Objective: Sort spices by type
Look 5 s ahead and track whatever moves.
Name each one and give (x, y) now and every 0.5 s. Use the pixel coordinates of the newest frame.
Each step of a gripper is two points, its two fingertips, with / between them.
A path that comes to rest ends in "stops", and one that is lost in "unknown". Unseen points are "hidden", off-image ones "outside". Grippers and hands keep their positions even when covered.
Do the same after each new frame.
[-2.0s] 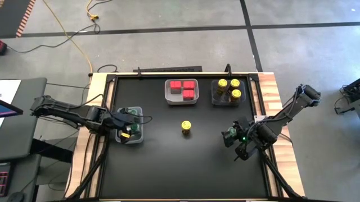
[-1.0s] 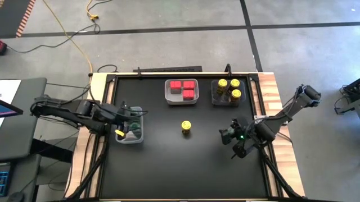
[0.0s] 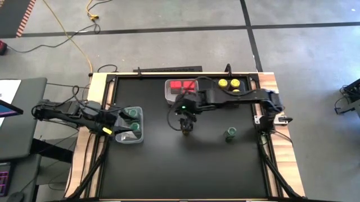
yellow-lidded spice jar: (186, 127) (186, 127) hidden hidden hidden (217, 97) (219, 97) (222, 96) stops
robot's right gripper: (178, 121)/(181, 108) (182, 131)/(181, 119) (187, 135)/(185, 124) (187, 135)/(186, 127) (195, 123)/(194, 115) (219, 98)/(221, 90) (223, 97)/(225, 90) (221, 97)/(224, 90) stops

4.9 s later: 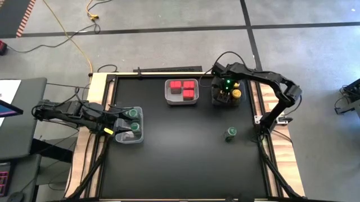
robot's right gripper: (221, 99)/(224, 92) (221, 99)/(224, 92) (221, 99)/(224, 92) (220, 99)/(224, 91) (222, 98)/(227, 89) (224, 91)/(233, 83) (225, 115)/(234, 107) (231, 131)/(237, 120) (233, 136)/(233, 122) (230, 138)/(230, 124) (230, 141)/(229, 128)

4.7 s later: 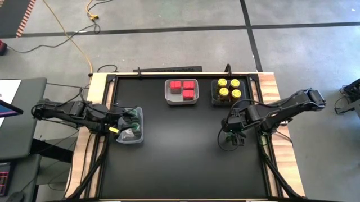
green-lidded spice jar: (230, 134) (230, 134) hidden hidden hidden hidden hidden hidden (174, 131) stops
robot's left gripper: (136, 117)/(135, 126) (135, 115)/(135, 125) (135, 115)/(136, 125) (135, 115)/(136, 125) (135, 115)/(136, 125) (135, 116)/(135, 125) (135, 116)/(135, 125) (135, 116)/(135, 125) (135, 116)/(135, 125) (145, 117)/(146, 126) (165, 116)/(167, 125)
robot's right gripper: (231, 138)/(230, 125) (229, 140)/(228, 130) (225, 139)/(224, 131) (194, 129)/(195, 121) (171, 127)/(172, 119) (173, 132)/(175, 125) (172, 135)/(175, 125) (174, 133)/(177, 122) (193, 140)/(196, 128) (211, 144)/(216, 134) (217, 142)/(222, 132)

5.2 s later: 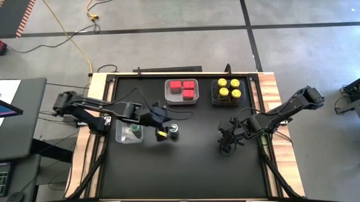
green-lidded spice jar: (174, 131) (174, 131) (174, 131) (174, 131) (174, 131) hidden hidden hidden hidden (124, 122) (124, 124)
robot's left gripper: (172, 117)/(173, 127) (179, 120)/(180, 133) (178, 120)/(178, 132) (178, 124)/(177, 136) (177, 125)/(175, 136) (177, 127)/(175, 137) (176, 127)/(175, 135) (176, 126)/(176, 133) (163, 122)/(163, 129) (131, 118)/(131, 125) (122, 121)/(123, 128)
robot's right gripper: (218, 142)/(222, 132) (218, 142)/(222, 132) (218, 142)/(222, 132) (217, 142)/(221, 132) (216, 141)/(220, 131) (216, 141)/(220, 131) (216, 141)/(220, 131) (216, 140)/(220, 130) (214, 136)/(219, 127) (212, 133)/(217, 125) (211, 129)/(217, 121)

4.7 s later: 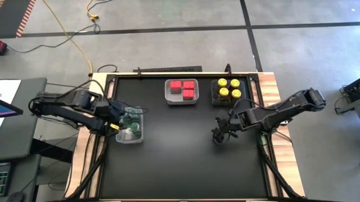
green-lidded spice jar: (124, 122) (124, 126) (125, 129) stops
robot's left gripper: (122, 118)/(123, 125) (124, 123)/(124, 130) (126, 125)/(126, 132) (127, 126)/(127, 132) stops

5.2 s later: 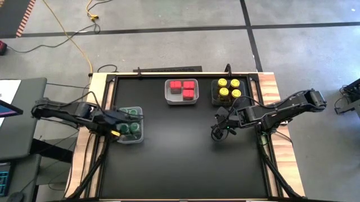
robot's left gripper: (128, 124)/(128, 133) (127, 121)/(127, 131) (135, 117)/(134, 127) (142, 118)/(140, 129) stops
robot's right gripper: (211, 128)/(217, 120) (211, 128)/(217, 120) (211, 125)/(217, 117) (211, 125)/(217, 117) (211, 124)/(218, 116) (210, 124)/(217, 116) (210, 124)/(217, 116) (209, 123)/(216, 116) (203, 123)/(208, 113) (204, 131)/(205, 121) (214, 127)/(214, 118)

